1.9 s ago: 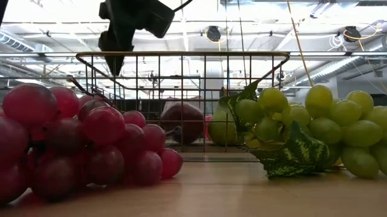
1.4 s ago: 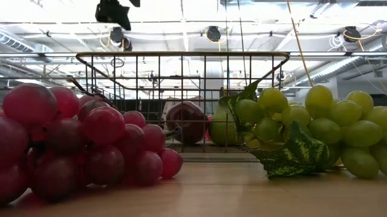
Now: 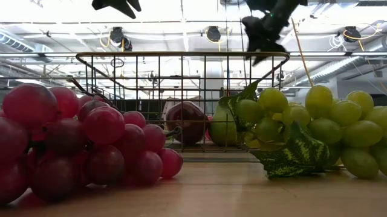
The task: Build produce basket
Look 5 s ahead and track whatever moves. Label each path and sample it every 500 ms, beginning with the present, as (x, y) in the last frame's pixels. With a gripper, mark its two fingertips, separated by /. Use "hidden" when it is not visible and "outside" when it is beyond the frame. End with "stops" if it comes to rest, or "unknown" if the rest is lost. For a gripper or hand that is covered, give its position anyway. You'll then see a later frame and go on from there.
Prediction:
robot's left gripper: (136, 18)/(141, 12) (135, 22)/(140, 17) (135, 22)/(140, 17) (136, 22)/(139, 17) (136, 22)/(139, 17) (136, 22)/(139, 17) (136, 22)/(139, 18) (135, 25)/(138, 21) (124, 30)/(127, 27) (123, 31)/(126, 28) (110, 34)/(114, 31)
robot's right gripper: (247, 61)/(253, 66) (279, 96)/(291, 101) (280, 124)/(297, 129) (277, 130)/(290, 136) (280, 136)/(292, 140) (283, 143)/(293, 145) (287, 144)/(291, 144) (284, 133)/(284, 133) (266, 73)/(266, 73) outside outside

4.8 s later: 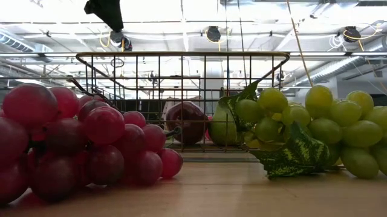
robot's left gripper: (119, 32)/(122, 28) (108, 35)/(112, 31) (110, 33)/(114, 29) (111, 34)/(115, 30) (111, 35)/(115, 32) (116, 34)/(120, 30) (116, 34)/(120, 30) (116, 34)/(120, 30) (116, 34)/(120, 30) (122, 31)/(127, 26) (125, 30)/(130, 25)
robot's right gripper: outside outside outside outside outside outside outside outside outside (187, 1)/(187, 1) (179, 54)/(179, 54)

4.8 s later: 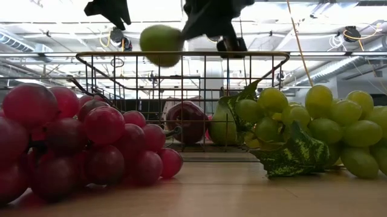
green apple: (161, 46) (156, 87) (149, 120) (140, 122) stops
robot's right gripper: (183, 40)/(183, 41) (179, 69)/(179, 70) (174, 72)/(182, 81) (193, 11)/(200, 27) (239, 11)/(244, 19) (230, 15)/(232, 21) (226, 51)/(227, 55) (215, 84)/(215, 87) (209, 104)/(209, 106) (211, 110)/(212, 112) (213, 113)/(213, 114)

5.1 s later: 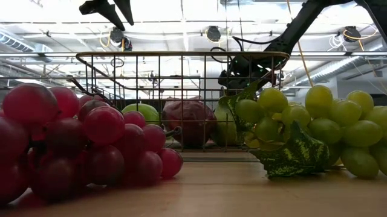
bright red apple: hidden hidden (211, 65) (218, 5) hidden hidden hidden hidden hidden hidden hidden
robot's left gripper: (125, 30)/(133, 25) (125, 30)/(133, 25) (125, 36)/(131, 32) (123, 50)/(129, 47) (119, 48)/(124, 43) (122, 44)/(128, 38) (122, 35)/(129, 27) (117, 28)/(124, 19) (117, 27)/(124, 18) (118, 27)/(124, 18) (121, 28)/(125, 20)
robot's right gripper: (213, 113)/(213, 114) (211, 109)/(211, 109) (212, 52)/(212, 52) outside outside outside outside outside outside outside outside

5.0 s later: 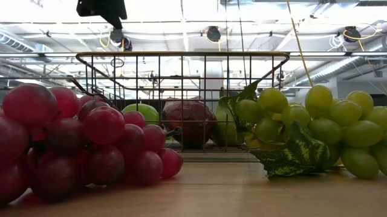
dark red pear: (189, 123) (189, 123) (189, 123) (189, 123) (189, 123) (189, 123) (189, 123) (189, 123) (172, 122) stops
bright red apple: hidden hidden hidden hidden hidden hidden (232, 47) (237, 55) (215, 122) stops
robot's left gripper: (121, 28)/(125, 20) (126, 32)/(128, 25) (128, 34)/(130, 28) (128, 35)/(130, 29) (128, 35)/(132, 29) (127, 35)/(133, 29) (126, 34)/(132, 27) (126, 34)/(131, 27) (116, 28)/(119, 18) (131, 8)/outside outside
robot's right gripper: outside outside outside outside outside outside (227, 20)/(227, 21) (233, 42)/(233, 44) (222, 5)/(223, 22) outside outside

